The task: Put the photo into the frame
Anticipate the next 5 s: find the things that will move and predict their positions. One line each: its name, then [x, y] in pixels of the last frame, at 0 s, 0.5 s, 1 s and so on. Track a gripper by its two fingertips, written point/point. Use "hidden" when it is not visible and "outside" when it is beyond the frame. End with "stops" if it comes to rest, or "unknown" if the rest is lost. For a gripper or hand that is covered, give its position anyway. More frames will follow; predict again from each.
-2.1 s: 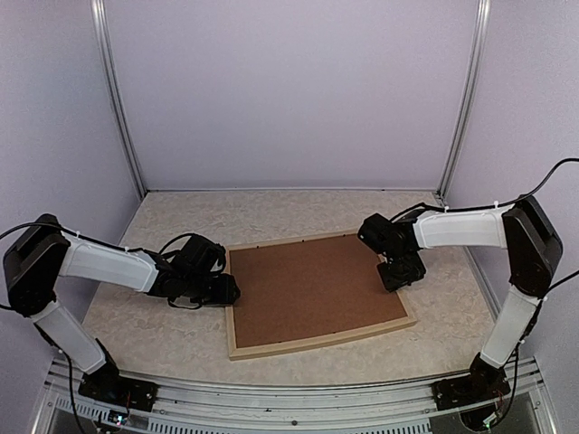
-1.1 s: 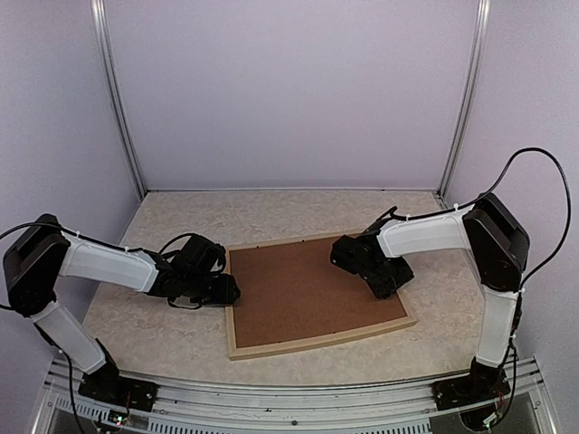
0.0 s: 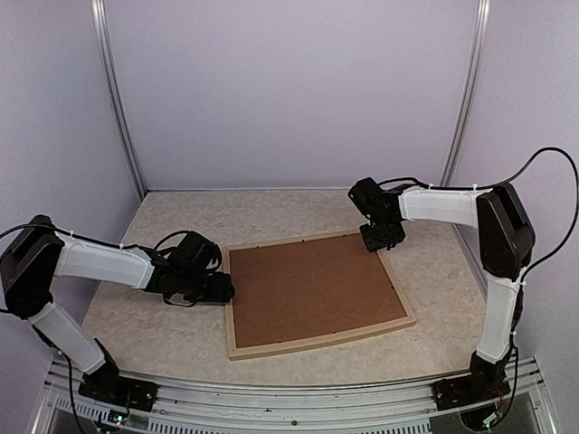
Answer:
robot's left gripper: [212, 292]/[233, 292] [211, 292]/[233, 292] [211, 292]/[233, 292] [211, 292]/[233, 292] [211, 292]/[233, 292] [211, 292]/[233, 292] [211, 292]/[233, 292] [211, 292]/[233, 292] [204, 290]/[227, 290] [190, 275]/[215, 273] [189, 278]/[214, 277]
robot's right gripper: [374, 245]/[390, 239] [374, 246]/[389, 240] [377, 247]/[391, 241] [376, 249]/[391, 243] [375, 251]/[390, 245] [375, 253]/[389, 247] [374, 253]/[388, 246] [372, 253]/[385, 245] [358, 260]/[374, 252] [372, 264]/[387, 262] [371, 269]/[378, 269]

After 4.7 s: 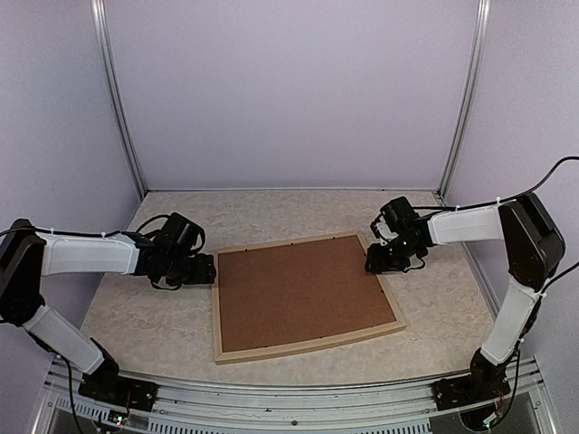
robot's left gripper: [189, 275]/[215, 273] [191, 277]/[214, 276] [198, 272]/[221, 271] [193, 271]/[227, 275] [190, 271]/[224, 276] [189, 272]/[223, 277] [191, 272]/[225, 278] [207, 272]/[241, 280] [192, 268]/[226, 273] [185, 270]/[219, 275] [191, 272]/[225, 278]
robot's right gripper: [366, 268]/[380, 267] [379, 276]/[384, 276] [383, 285]/[389, 287] [378, 288]/[390, 291] stops

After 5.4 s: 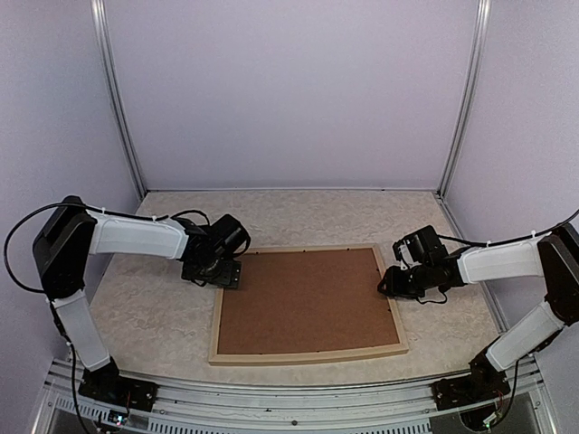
robot's left gripper: [197, 274]/[231, 280] [200, 275]/[234, 281] [186, 268]/[220, 275] [192, 269]/[225, 277] [195, 271]/[229, 279] [182, 262]/[216, 268] [184, 268]/[218, 276] [189, 270]/[223, 278] [194, 271]/[228, 279] [191, 264]/[225, 270] [187, 265]/[221, 271]

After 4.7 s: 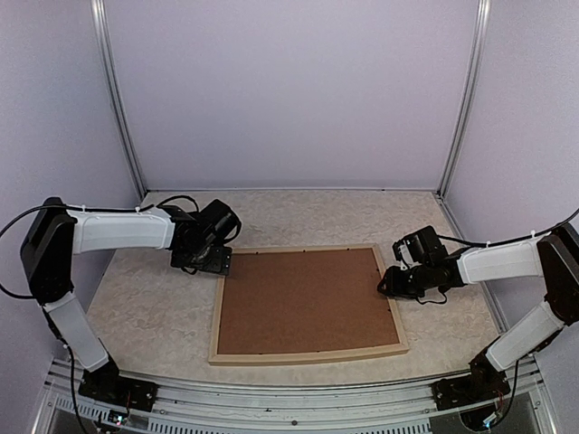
robot's left gripper: [186, 260]/[221, 265] [188, 268]/[222, 275] [190, 270]/[224, 277] [191, 270]/[224, 278] [191, 271]/[225, 279] [192, 270]/[225, 279] [194, 269]/[227, 280] [197, 268]/[230, 281] [194, 272]/[230, 282] [184, 297]/[220, 306] [179, 312]/[217, 322]

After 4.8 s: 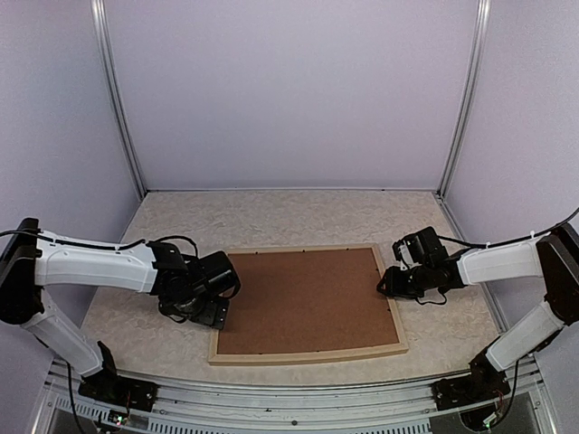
wooden picture frame with brown backing: [304, 303] [304, 303] [304, 303] [304, 303] [304, 303] [304, 303] [304, 302] [301, 295] [298, 283] stops
robot's left gripper: [181, 308]/[219, 318] [179, 314]/[217, 325] [181, 314]/[219, 326] [181, 314]/[219, 326] [182, 313]/[220, 326] [196, 313]/[233, 328] [199, 307]/[236, 321] [197, 262]/[231, 264] [219, 240]/[249, 245] [235, 239]/[255, 244] [236, 245]/[248, 247]
robot's right gripper: [377, 288]/[389, 290] [375, 289]/[390, 291] [375, 289]/[390, 291] [383, 287]/[389, 287] [383, 287]/[388, 288] [383, 287]/[388, 288] [383, 287]/[388, 287] [381, 275]/[386, 274] [365, 248]/[380, 242] [376, 251]/[395, 246] [391, 271]/[412, 270]

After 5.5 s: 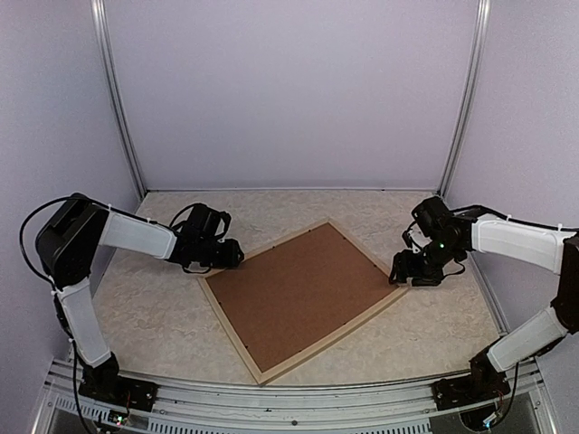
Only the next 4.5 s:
robot's left gripper: [231, 258]/[243, 257] [229, 267]/[243, 266] [228, 276]/[244, 275] [218, 261]/[246, 259] [231, 267]/[251, 268] [240, 301]/[258, 305] [224, 281]/[252, 284] [210, 273]/[241, 279] stops
robot's right gripper: [390, 281]/[412, 284] [381, 292]/[405, 295] [382, 303]/[405, 306] [376, 292]/[393, 294] [383, 272]/[394, 272] [376, 261]/[385, 258] [357, 255]/[370, 251] [359, 253]/[376, 250] [366, 258]/[382, 254] [368, 261]/[384, 258]

